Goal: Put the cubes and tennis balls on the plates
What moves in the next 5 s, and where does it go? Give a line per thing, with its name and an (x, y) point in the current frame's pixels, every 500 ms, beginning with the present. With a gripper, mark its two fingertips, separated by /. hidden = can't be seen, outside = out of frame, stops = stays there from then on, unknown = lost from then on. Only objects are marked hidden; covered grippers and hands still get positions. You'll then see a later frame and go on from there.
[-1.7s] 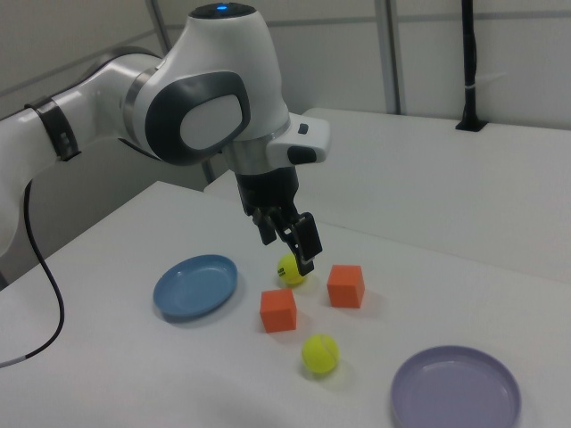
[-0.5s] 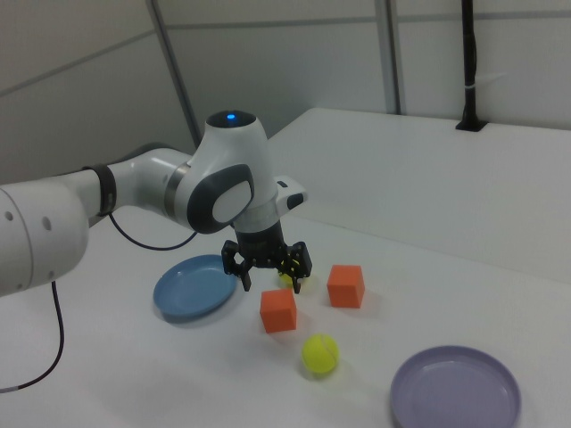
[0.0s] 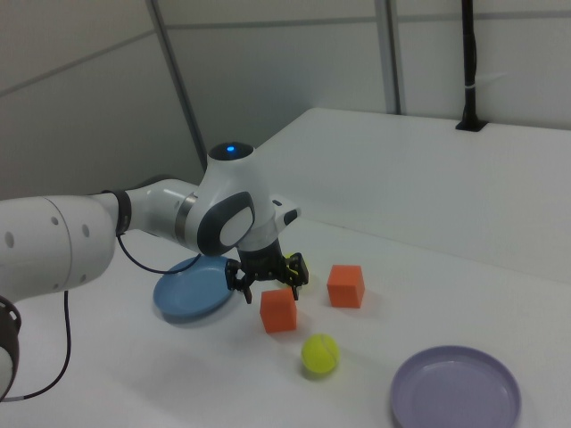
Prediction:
orange cube: (278, 310) (270, 299) (262, 288) (253, 277) (203, 271) (193, 276) (195, 283) stops
gripper: (296, 297)/(253, 301) (299, 305)/(257, 309) (291, 311)/(259, 314) (272, 280)/(244, 281) (213, 267)/(188, 267) (206, 276)/(182, 275) (212, 261)/(179, 256) (269, 239)/(233, 237) (326, 252)/(286, 248) (345, 270)/(304, 265) (359, 278)/(319, 272)

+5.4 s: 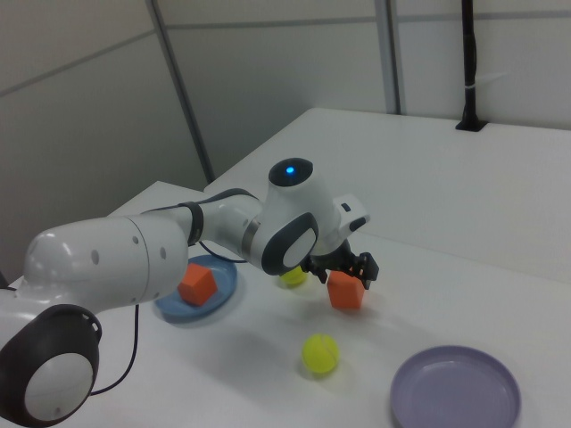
orange cube: (346, 286) (346, 287) (317, 259) (265, 233) (212, 252) (195, 258) (194, 260) (194, 262) stops
gripper: (367, 286)/(327, 281) (367, 293)/(330, 288) (355, 262)/(329, 259) (261, 235)/(238, 229) (215, 258)/(196, 253) (205, 261)/(186, 255) (204, 267)/(186, 262) (200, 269)/(174, 262) (210, 229)/(183, 216) (268, 243)/(242, 227) (288, 259)/(262, 242)

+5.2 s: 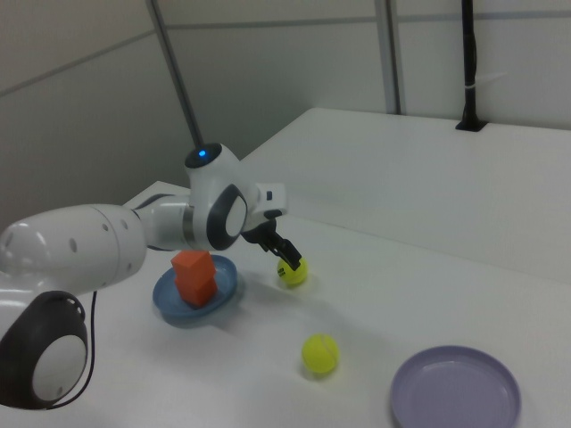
yellow tennis ball: (292, 269) (292, 269) (341, 271) (390, 272) (425, 295) (443, 346) (458, 390) (459, 405) (459, 420) (459, 425) (459, 425)
yellow tennis ball: (320, 353) (320, 353) (320, 353) (320, 353) (320, 353) (320, 353) (320, 353) (320, 353) (320, 353) (347, 354) (388, 355)
gripper: (297, 267)/(271, 250) (307, 275)/(281, 259) (305, 277)/(286, 265) (359, 251)/(340, 236) (462, 337)/(440, 313) (474, 370)/(449, 344) (404, 333)/(369, 305) (342, 353)/(309, 327) (329, 367)/(296, 341) (336, 371)/(307, 349) (376, 340)/(352, 319)

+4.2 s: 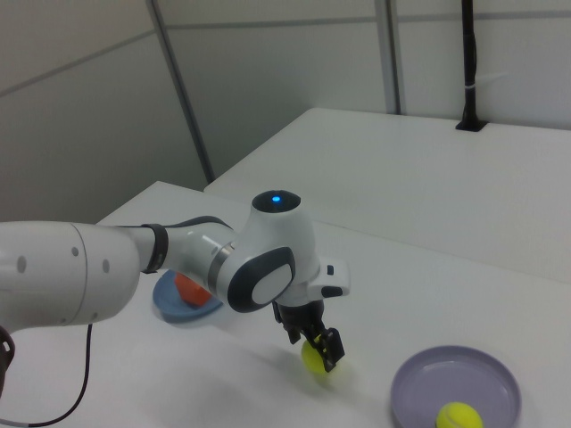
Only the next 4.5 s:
yellow tennis ball: (320, 353) (362, 354) (403, 355) (429, 358) (436, 362) (440, 364) (438, 363) stops
gripper: (331, 369)/(299, 344) (334, 367)/(311, 348) (412, 341)/(386, 319) (447, 379)/(419, 354) (419, 320)/(378, 291) (332, 272)/(292, 248) (314, 266)/(274, 243) (311, 262)/(272, 239) stops

